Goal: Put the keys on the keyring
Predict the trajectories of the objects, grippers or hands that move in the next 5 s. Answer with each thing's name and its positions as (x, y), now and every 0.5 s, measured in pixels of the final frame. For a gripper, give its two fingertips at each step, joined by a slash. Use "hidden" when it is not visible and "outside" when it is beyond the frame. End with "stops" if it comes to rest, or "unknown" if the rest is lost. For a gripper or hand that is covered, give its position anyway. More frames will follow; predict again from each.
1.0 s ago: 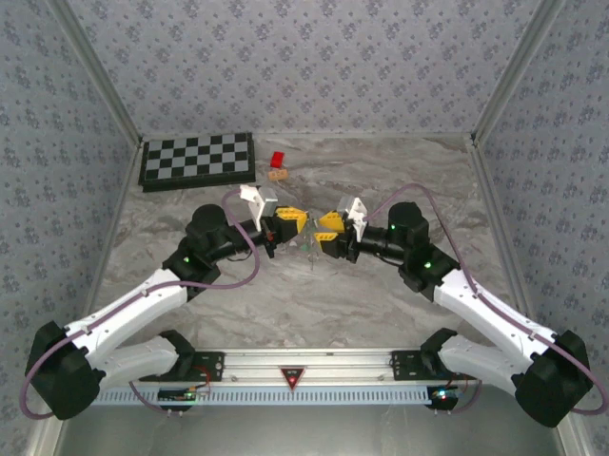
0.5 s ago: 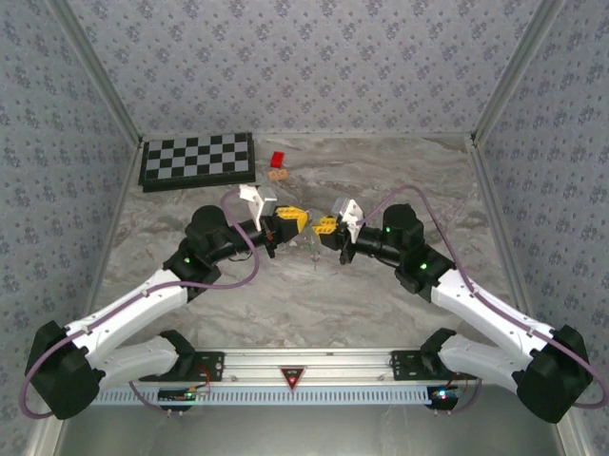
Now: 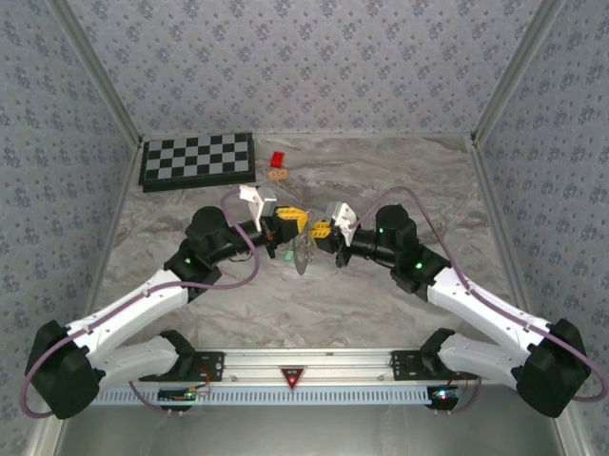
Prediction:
grey keyring disc with green-tagged keys: (302, 249) (311, 248) (316, 251) (321, 246) (318, 234) (299, 214) (290, 204) (293, 209) (297, 218) (303, 230) (309, 235)
robot's left gripper: (305, 214)/(306, 214) (306, 219)/(306, 220) (311, 225)/(311, 225) (310, 223)/(311, 224) (295, 208)/(310, 224) (263, 198)/(290, 219) (241, 203)/(271, 223) (225, 208)/(257, 226) (226, 208)/(258, 226) (229, 209)/(260, 226) (233, 210)/(264, 227)
robot's right gripper: (309, 232)/(309, 232) (322, 224)/(322, 224) (320, 226)/(320, 226) (326, 223)/(326, 223) (333, 216)/(333, 216) (319, 207)/(319, 207) (298, 169)/(298, 169) (296, 191)/(296, 191) (302, 218)/(302, 218) (323, 246)/(323, 246) (339, 260)/(339, 260)

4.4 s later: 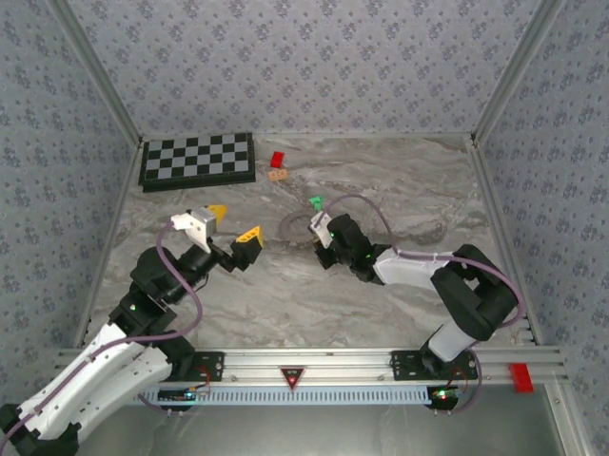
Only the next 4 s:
grey keyring disc with green-tagged keys: (302, 229) (308, 234) (314, 238) stops
robot's left gripper: (228, 208)/(259, 226) (232, 209)/(263, 227) (233, 209)/(264, 226) (233, 210)/(264, 227) (222, 214)/(256, 219) (174, 208)/(211, 201) (156, 227)/(189, 220) (163, 223)/(196, 218) (170, 223)/(202, 219)
robot's right gripper: (318, 241)/(318, 241) (338, 258)/(338, 258) (343, 266)/(349, 262) (345, 258)/(357, 252) (372, 239)/(406, 237) (411, 216)/(446, 226) (429, 216)/(463, 226) (410, 220)/(442, 224) (413, 215)/(446, 219)

